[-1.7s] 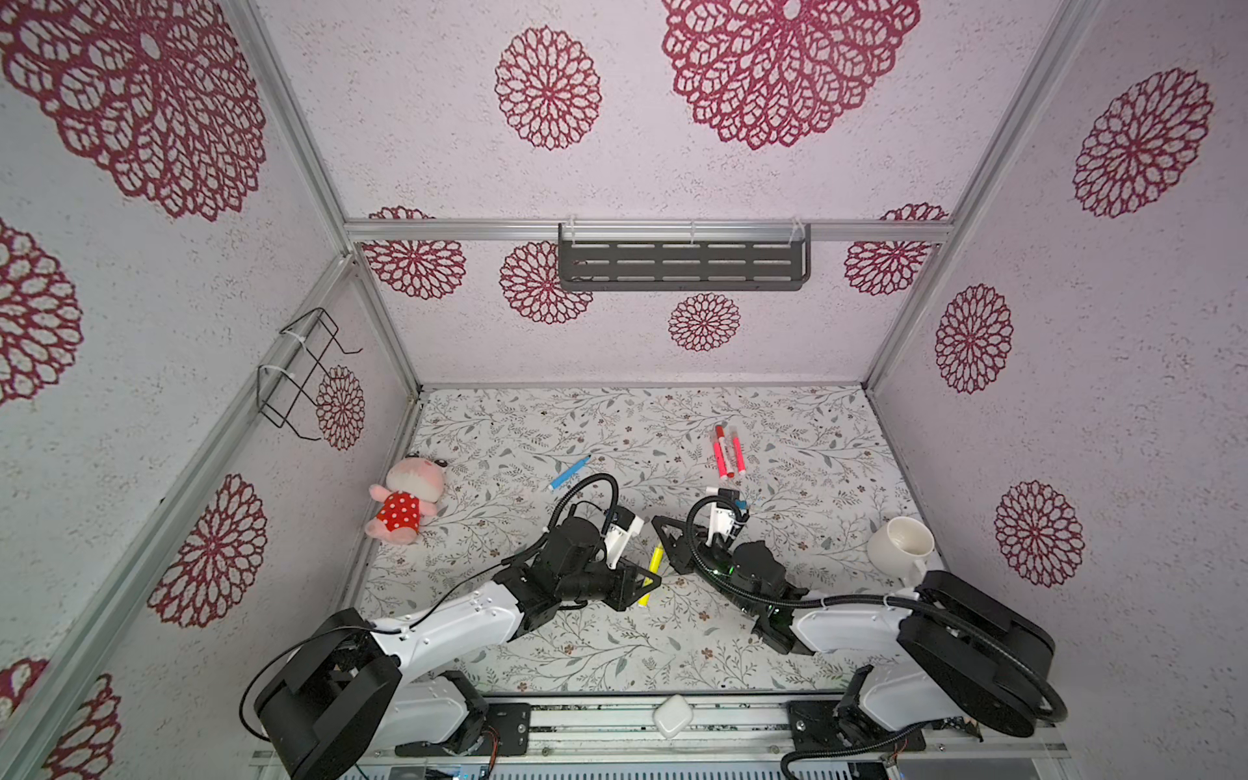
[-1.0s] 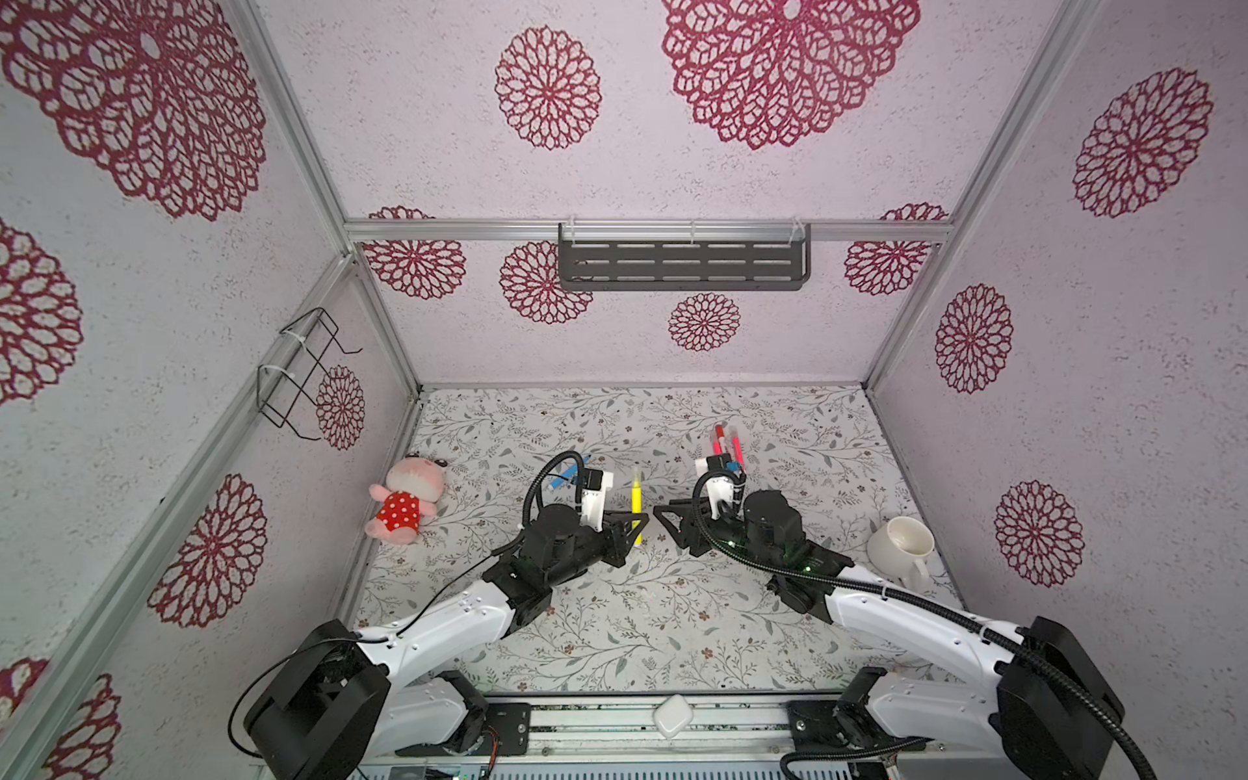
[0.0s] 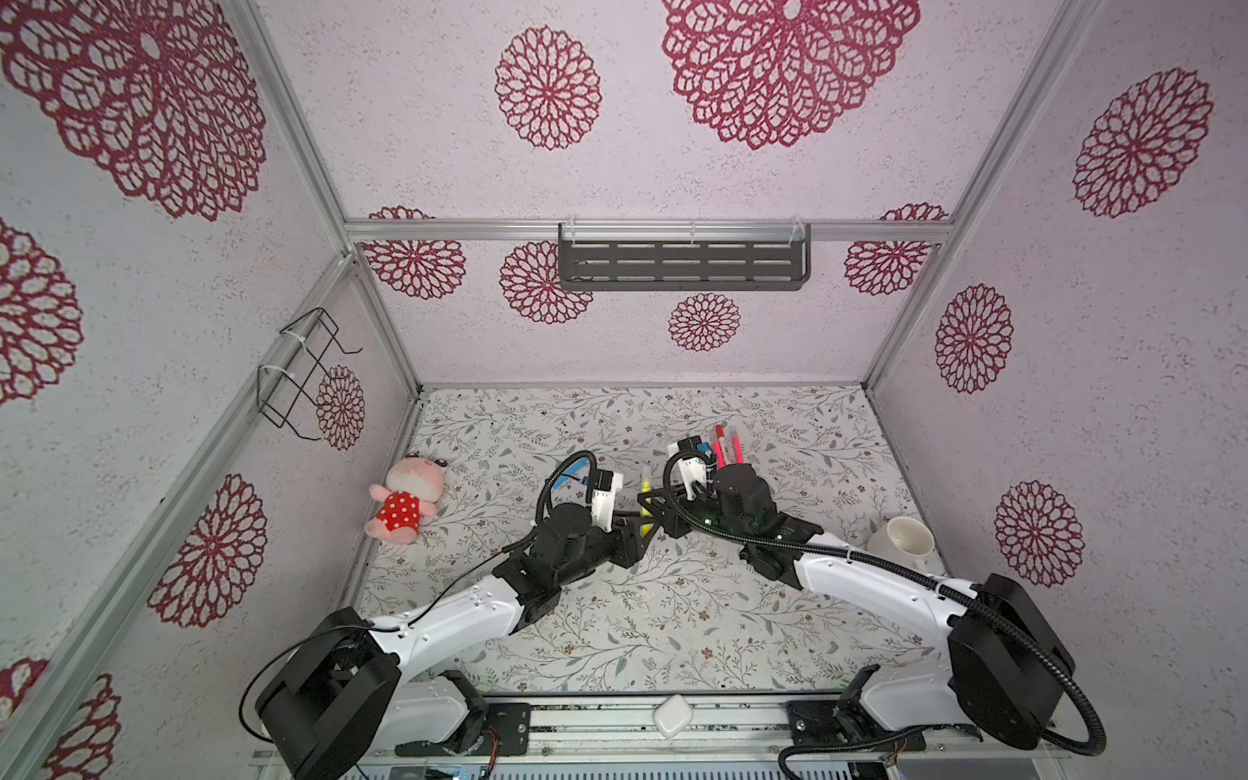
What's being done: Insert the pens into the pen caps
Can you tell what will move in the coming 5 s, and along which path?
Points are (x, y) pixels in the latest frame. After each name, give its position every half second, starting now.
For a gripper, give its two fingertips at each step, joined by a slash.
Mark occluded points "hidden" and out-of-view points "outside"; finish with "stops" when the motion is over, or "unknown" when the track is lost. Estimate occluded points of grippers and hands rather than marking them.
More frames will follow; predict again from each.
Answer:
yellow highlighter pen: (645, 505) (667, 483) (686, 466) (696, 464) (706, 463) stops
blue highlighter pen: (569, 472) (569, 472) (569, 472) (569, 472) (569, 472) (569, 472) (569, 472) (569, 472) hidden hidden (608, 489)
robot's left gripper: (641, 517)/(660, 522) (629, 518)/(653, 523) (619, 519)/(643, 524) (617, 519)/(642, 524) (598, 514)/(626, 517) (566, 481)/(594, 478) (554, 480)/(578, 476) (547, 472)/(568, 470) (554, 481)/(566, 480) (565, 484)/(571, 484) (593, 506)/(599, 506)
robot's right gripper: (641, 496)/(646, 495) (684, 467)/(690, 467) (684, 452)/(691, 451) (706, 452)/(724, 449) (685, 467)/(711, 461) (683, 558)/(707, 549) (684, 563)/(711, 554) (677, 557)/(705, 548) (677, 557)/(704, 549) (678, 557)/(706, 549) (677, 544)/(711, 536)

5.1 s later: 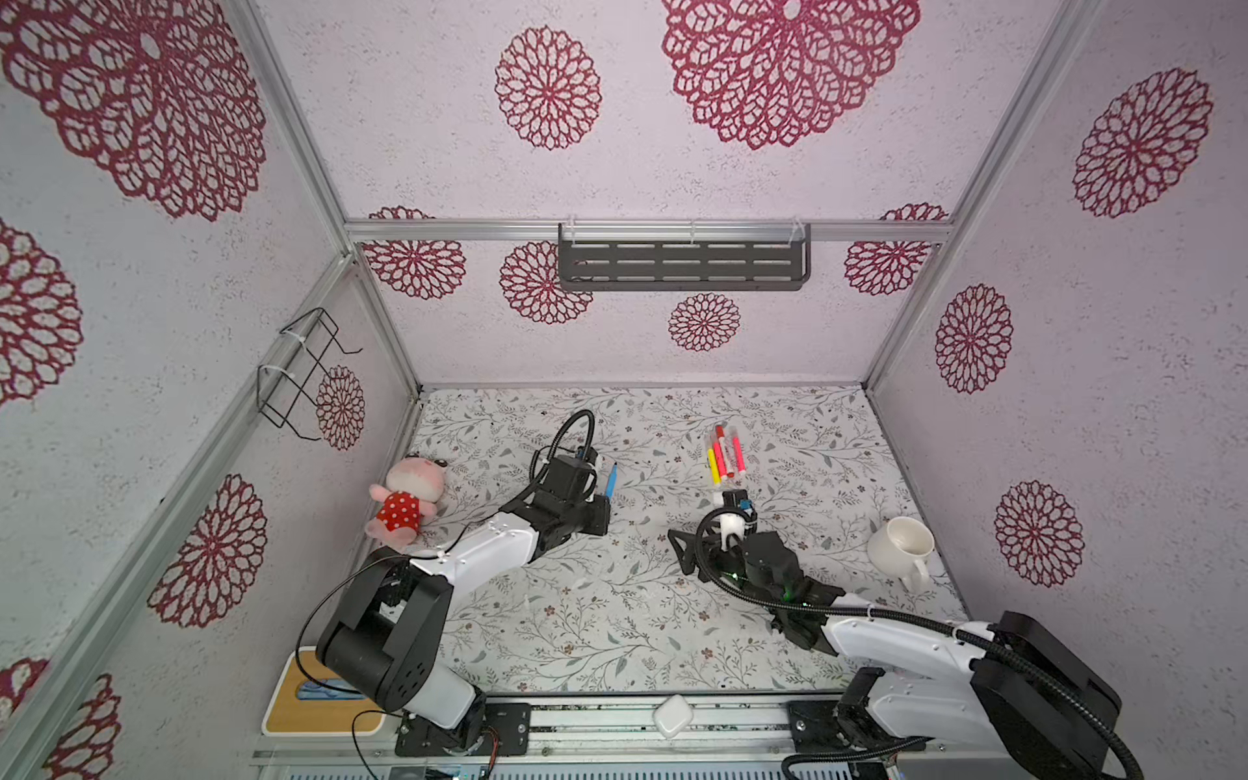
blue highlighter pen: (608, 489) (644, 500) (653, 502) (659, 507) (662, 508) (664, 509) (665, 509) (658, 508) stops
robot's left gripper: (603, 509)/(609, 510) (638, 516)/(644, 517) (646, 523)/(652, 525) (654, 526)/(660, 528) (652, 524)/(670, 531) (656, 524)/(671, 530) (662, 524)/(669, 526) (652, 523)/(659, 525) stops
robot's right gripper: (671, 533)/(704, 524) (657, 518)/(674, 515) (650, 498)/(661, 496) (654, 498)/(657, 497) (657, 502)/(660, 502) (657, 499)/(660, 499) (659, 505)/(663, 504) (695, 474)/(723, 478) (751, 506)/(786, 516) (739, 500)/(769, 510) (718, 493)/(743, 500)

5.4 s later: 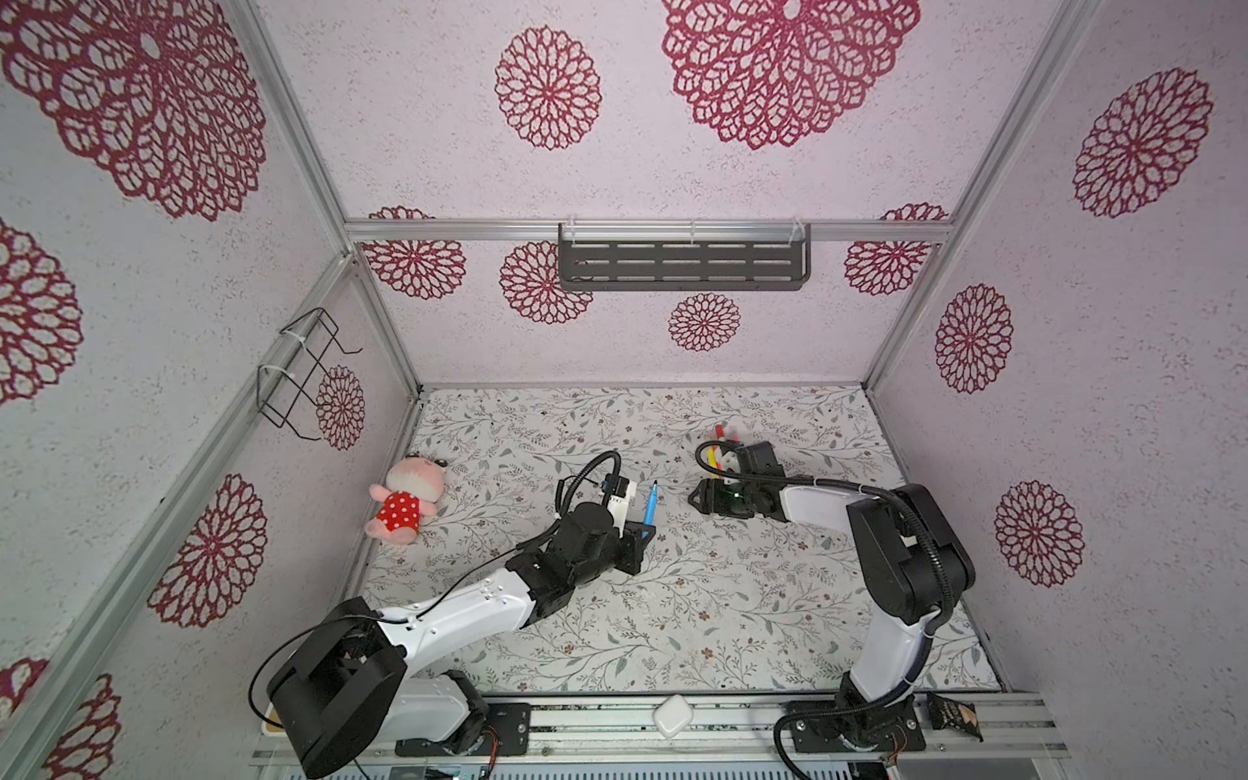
blue highlighter pen: (649, 509) (649, 509) (649, 509) (647, 508) (644, 507) (641, 506) (630, 508) (620, 512) (622, 519) (630, 530) (673, 530)
clear pen cap: (698, 523) (698, 523) (698, 523) (698, 523) (698, 523) (698, 523) (698, 523) (697, 521) (690, 513) (686, 499) (702, 487)
robot's left gripper: (645, 527)/(652, 529) (645, 528)/(651, 530) (645, 528)/(651, 530) (644, 527)/(651, 529) (641, 527)/(648, 529) (639, 529)/(646, 530) (628, 526)/(635, 528) (617, 531)/(624, 533) (620, 535)/(627, 537) (631, 549)/(637, 550) (670, 550)/(677, 552)

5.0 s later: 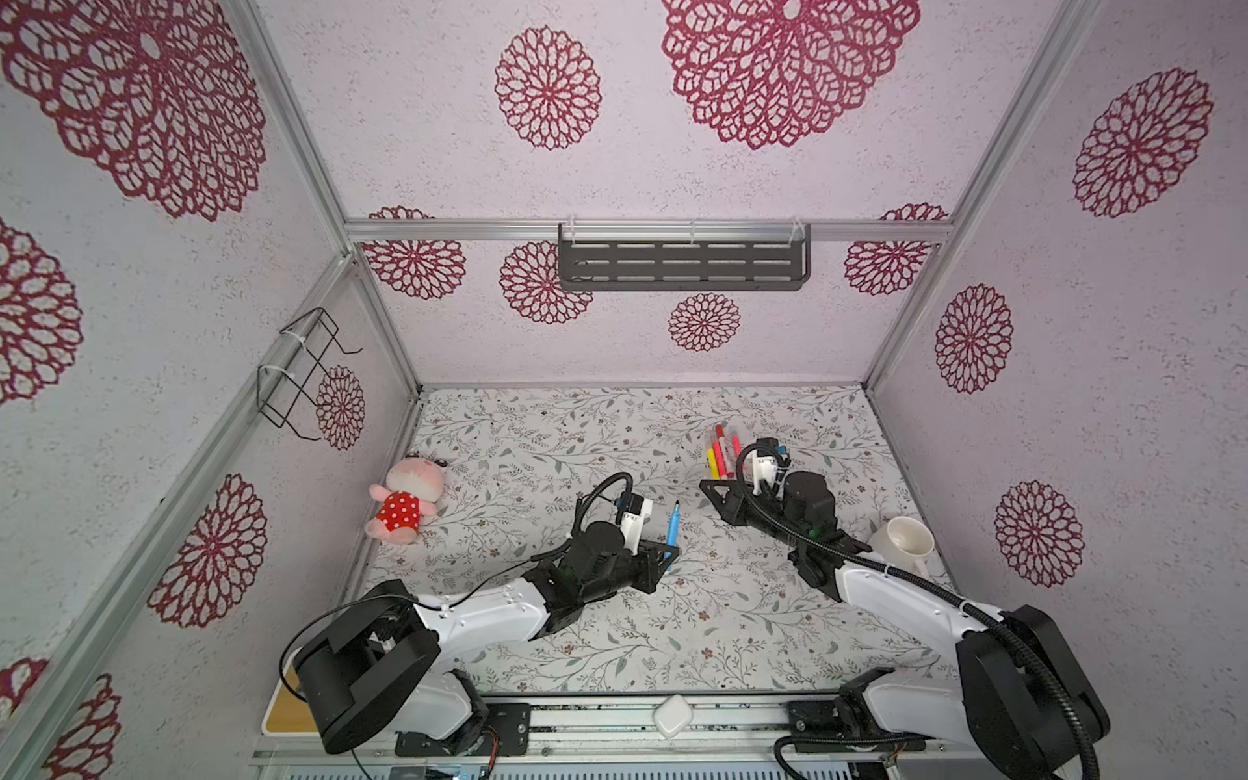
blue highlighter pen: (673, 530) (681, 527) (686, 528) (686, 528) (686, 531) (686, 527) (688, 523) (689, 523) (688, 527) (675, 556) (655, 573)
clear pen cap: (702, 487) (696, 478) (691, 480) (689, 489) (690, 500) (690, 497) (690, 491) (691, 492) (693, 497) (682, 525) (665, 542)
robot's left gripper: (670, 550)/(677, 552) (681, 548)/(687, 550) (684, 546)/(690, 548) (684, 547)/(690, 549) (683, 549)/(689, 551) (687, 542)/(693, 544) (687, 539)/(693, 541) (688, 539)/(694, 541) (690, 538)/(696, 540) (676, 557)/(681, 560) (652, 577)/(657, 579)
robot's right gripper: (701, 484)/(705, 484) (696, 471)/(698, 472) (691, 477)/(694, 478) (687, 486)/(689, 486) (688, 498)/(690, 498) (687, 510)/(694, 510) (706, 477)/(720, 474) (692, 477)/(704, 475) (681, 478)/(688, 476) (671, 507)/(675, 506) (656, 531)/(660, 531)

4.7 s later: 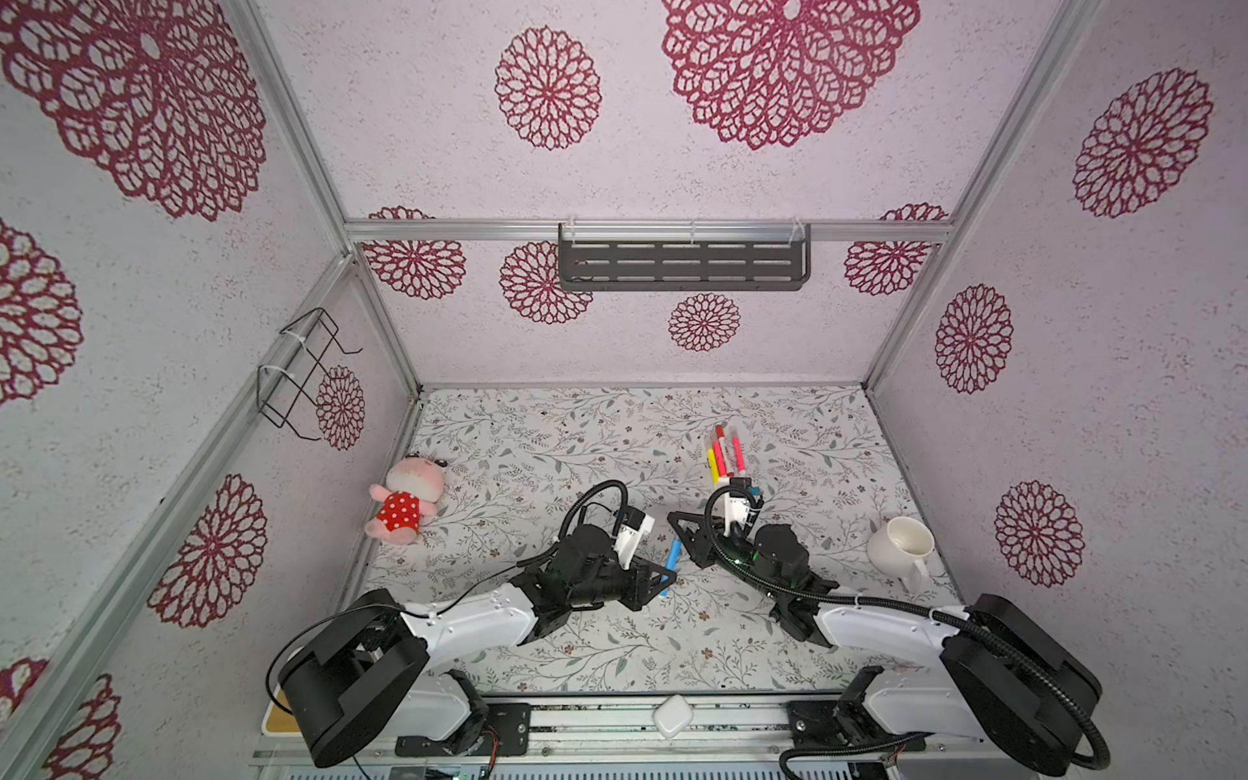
blue highlighter pen: (671, 565) (652, 575) (640, 555) (632, 512) (638, 515) (642, 519) (642, 516) (669, 481) (693, 461) stops
clear pen cap: (679, 534) (662, 543) (648, 523) (632, 479) (638, 484) (642, 486) (642, 483) (669, 453) hidden hidden hidden
robot's left gripper: (667, 569)/(672, 571) (648, 580)/(653, 582) (644, 576)/(649, 579) (632, 523)/(638, 525) (640, 529)/(646, 531) (645, 530)/(651, 532) (644, 528)/(650, 530) (631, 524)/(651, 529) (615, 520)/(637, 525) (610, 523)/(633, 528) (605, 521)/(628, 526)
robot's right gripper: (668, 521)/(672, 521) (652, 535)/(655, 535) (649, 527)/(654, 526) (663, 527)/(678, 521) (648, 503)/(659, 498) (639, 512)/(647, 509) (638, 508)/(642, 507) (667, 462)/(671, 462) (693, 444)/(698, 444) (700, 448)/(705, 448) (696, 450)/(719, 448)

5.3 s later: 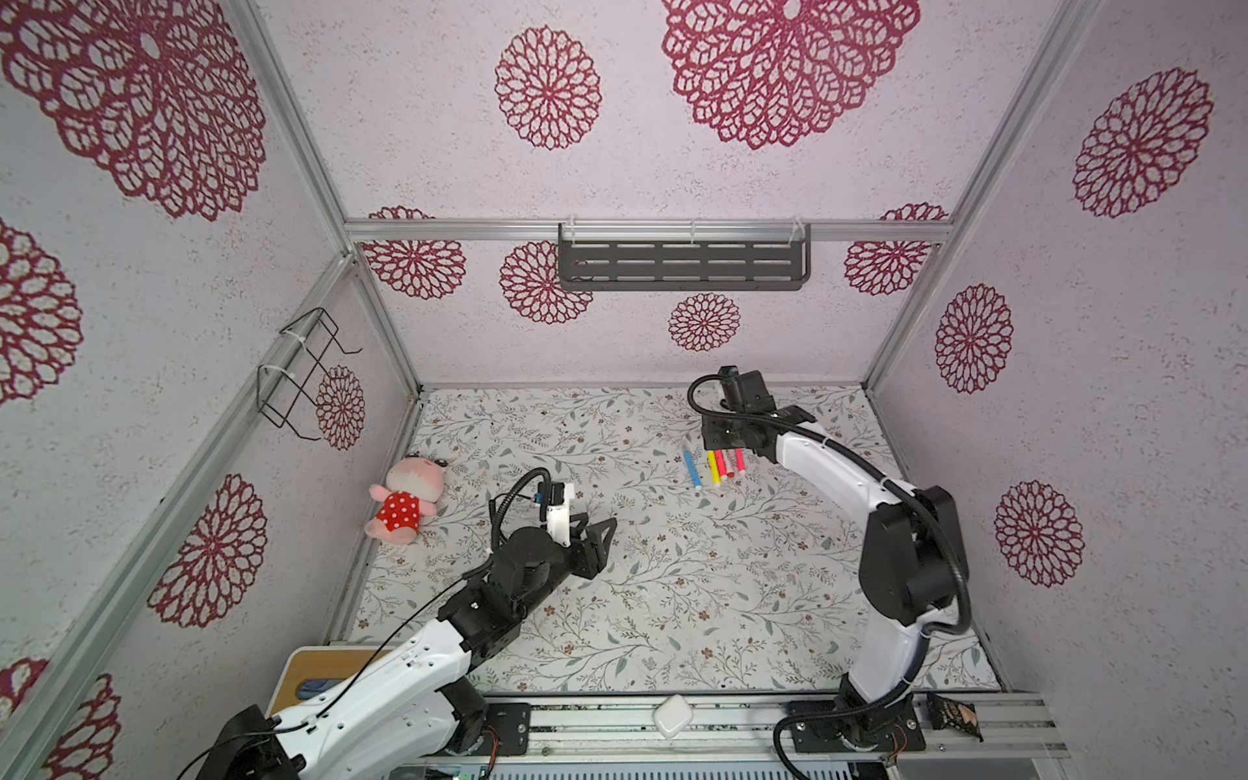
robot's left gripper: (588, 517)/(615, 522) (522, 500)/(558, 499) (473, 508)/(515, 498) (436, 525)/(495, 503) (414, 544)/(474, 516) (418, 557)/(474, 534) (443, 542)/(494, 530) (434, 547)/(491, 533) stops
robot's right gripper: (705, 430)/(731, 428) (732, 428)/(764, 427) (793, 465)/(835, 470) (827, 517)/(884, 533) (833, 534)/(892, 553) (825, 546)/(882, 562) (825, 544)/(882, 561) (824, 544)/(881, 560) (825, 543)/(882, 559) (822, 539)/(879, 553) (827, 533)/(884, 549)

